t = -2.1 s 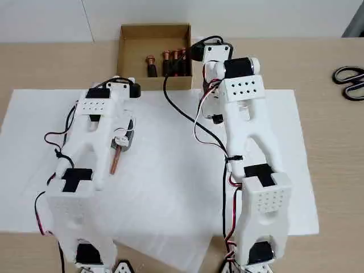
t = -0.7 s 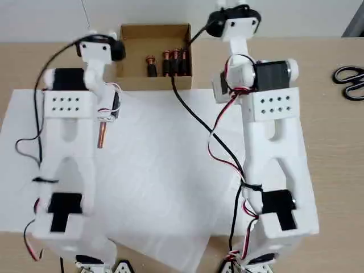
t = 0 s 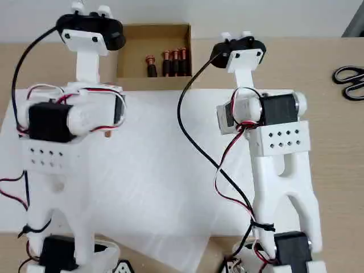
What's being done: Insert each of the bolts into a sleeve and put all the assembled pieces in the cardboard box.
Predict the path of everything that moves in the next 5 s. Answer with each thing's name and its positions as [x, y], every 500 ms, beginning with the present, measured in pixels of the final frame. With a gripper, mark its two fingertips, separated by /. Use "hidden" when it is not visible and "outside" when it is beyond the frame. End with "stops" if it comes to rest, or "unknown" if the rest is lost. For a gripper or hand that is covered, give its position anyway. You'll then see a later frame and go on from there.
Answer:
copper bolt: [108, 113] [123, 115] [130, 104] [143, 103] [172, 104] [173, 109] [174, 109] [174, 110] [177, 113] [180, 117] [180, 121]
left gripper: [102, 102]/[115, 104] [116, 103]/[129, 104] [123, 97]/[136, 96] [137, 98]/[149, 98] [166, 97]/[179, 98] [168, 102]/[180, 103] [168, 103]/[181, 103] [169, 103]/[182, 103] [172, 105]/[184, 105] [175, 110]/[187, 109] [175, 114]/[187, 113]
right gripper: [225, 113]/[238, 111] [218, 122]/[231, 119] [203, 135]/[217, 130] [189, 142]/[202, 136] [184, 145]/[197, 139] stops

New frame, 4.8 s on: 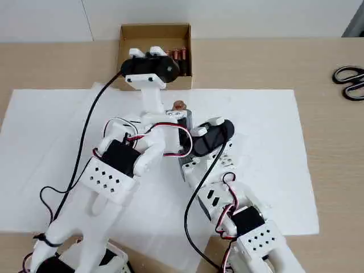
copper bolt: [180, 119] [180, 125] [181, 130] [181, 133] [182, 135] [183, 136] [184, 138] [186, 141] [188, 143] hidden hidden
left gripper: [175, 112]/[187, 111] [175, 118]/[188, 118] [176, 124]/[188, 124] [176, 127]/[189, 127] [176, 129]/[189, 129] [177, 131]/[189, 131] [171, 127]/[186, 128] [164, 123]/[183, 123] [156, 118]/[179, 119] [103, 121]/[128, 121] [86, 122]/[112, 121]
right gripper: [182, 145]/[195, 140] [182, 145]/[195, 140] [181, 146]/[194, 141] [180, 147]/[193, 142] [180, 147]/[193, 142] [180, 147]/[193, 142] [181, 146]/[194, 141] [182, 146]/[195, 141] [183, 145]/[196, 140] [183, 103]/[195, 97] [154, 60]/[164, 55]

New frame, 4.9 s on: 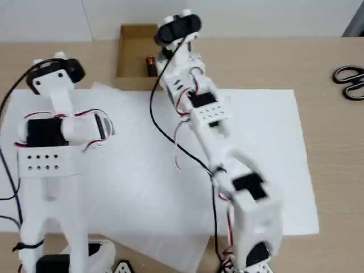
left gripper: [87, 122]/[113, 121] [84, 122]/[109, 120] [81, 118]/[106, 116] [78, 115]/[104, 112] [75, 112]/[102, 107] [59, 135]/[89, 129] [48, 154]/[80, 147] [59, 156]/[88, 149] [80, 152]/[105, 146] [86, 160]/[110, 154] [92, 168]/[114, 163]
right gripper: [159, 58]/[169, 53] [131, 68]/[142, 63] [135, 51]/[149, 47] [139, 35]/[156, 30] [142, 19]/[163, 14] [195, 55]/[225, 46] [245, 96]/[282, 86] [275, 141]/[308, 141] [275, 140]/[302, 143] [271, 149]/[297, 151] [267, 157]/[292, 160]

